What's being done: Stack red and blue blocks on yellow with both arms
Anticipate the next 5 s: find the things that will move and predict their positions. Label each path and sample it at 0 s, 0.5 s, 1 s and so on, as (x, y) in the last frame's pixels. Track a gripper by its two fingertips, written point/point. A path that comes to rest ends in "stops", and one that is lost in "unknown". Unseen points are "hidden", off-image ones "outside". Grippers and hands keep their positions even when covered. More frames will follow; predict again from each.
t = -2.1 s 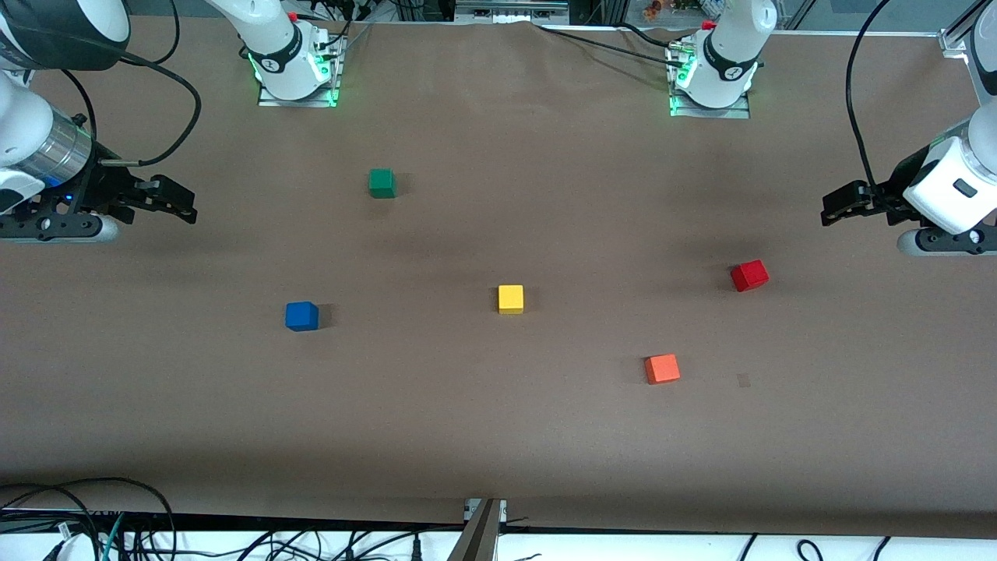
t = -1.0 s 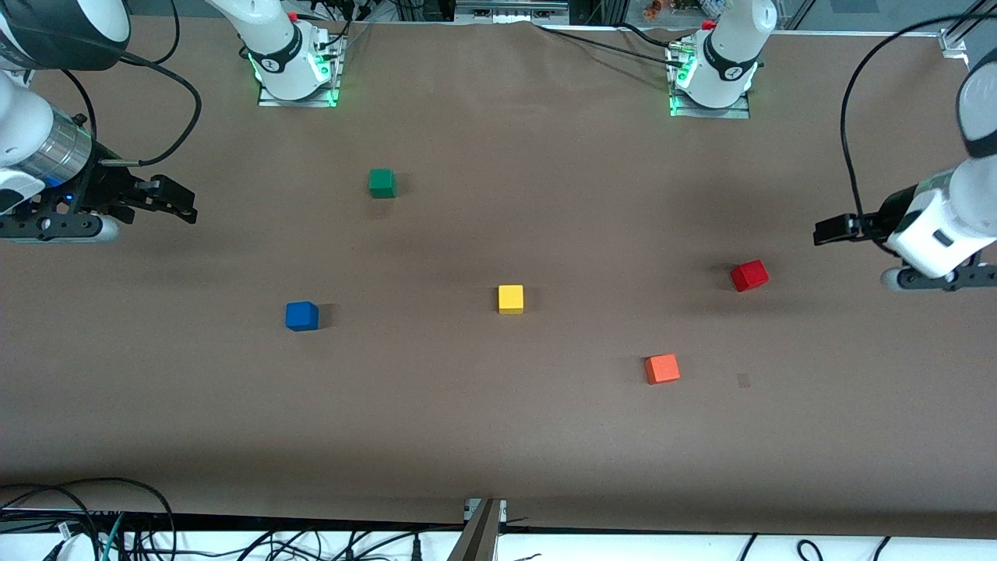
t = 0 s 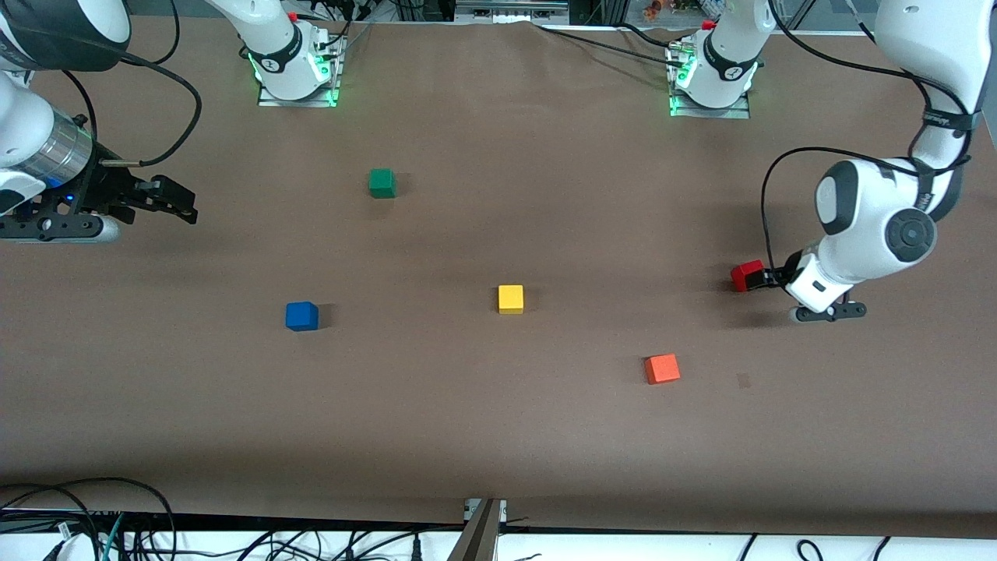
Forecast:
red block: (749, 276) (749, 276) (748, 276) (747, 277) (730, 289) (646, 295) (564, 296) hidden hidden (511, 290) (511, 290)
robot's left gripper: (748, 286)/(789, 283) (734, 273)/(772, 269) (733, 274)/(769, 269) (736, 274)/(758, 270) (721, 284)/(746, 283) (637, 289)/(664, 294) (535, 293)/(561, 295) (496, 281)/(521, 282) stops
robot's right gripper: (135, 219)/(192, 219) (135, 219)/(192, 219) (135, 219)/(192, 219) (135, 219)/(192, 219) (134, 224)/(192, 224) (136, 226)/(193, 226) (143, 234)/(199, 233) (166, 245)/(222, 242) (190, 272)/(242, 267) (226, 312)/(273, 303) (265, 333)/(306, 326)

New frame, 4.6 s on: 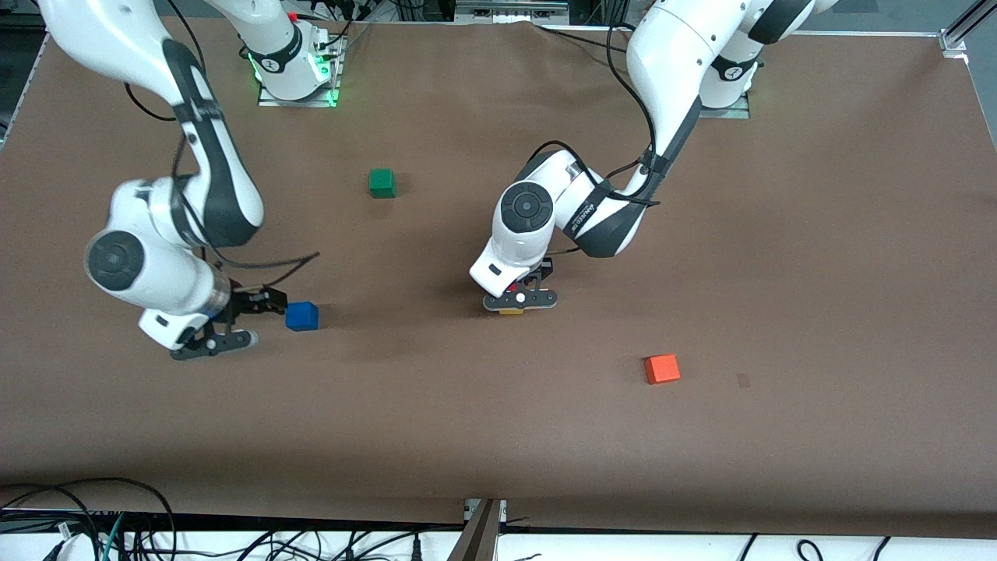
blue block: (302, 316) (302, 316) (302, 316) (300, 317) (312, 319) (388, 305) (479, 284) hidden hidden hidden hidden
robot's left gripper: (497, 282)/(522, 281) (496, 285)/(521, 283) (496, 291)/(531, 288) (524, 302)/(571, 295) (663, 328)/(718, 318) (822, 304)/(883, 292) (871, 244)/(936, 239) (853, 229)/(915, 227) stops
robot's right gripper: (234, 318)/(279, 309) (266, 333)/(307, 326) (275, 324)/(314, 318) (284, 320)/(310, 317) (297, 323)/(321, 319) (370, 312)/(396, 307) (471, 289)/(497, 284) (492, 290)/(518, 285) (499, 281)/(525, 279) stops

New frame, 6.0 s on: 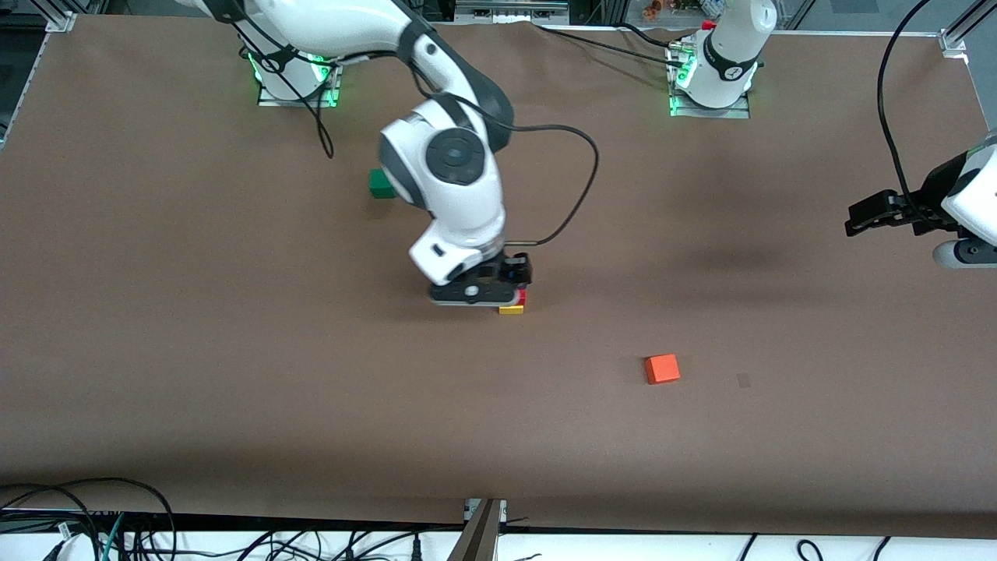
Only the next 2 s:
robot's right gripper: (462, 286)/(512, 288) (340, 286)/(396, 292) (211, 259)/(268, 264) (146, 211)/(202, 214) (141, 205)/(199, 202)

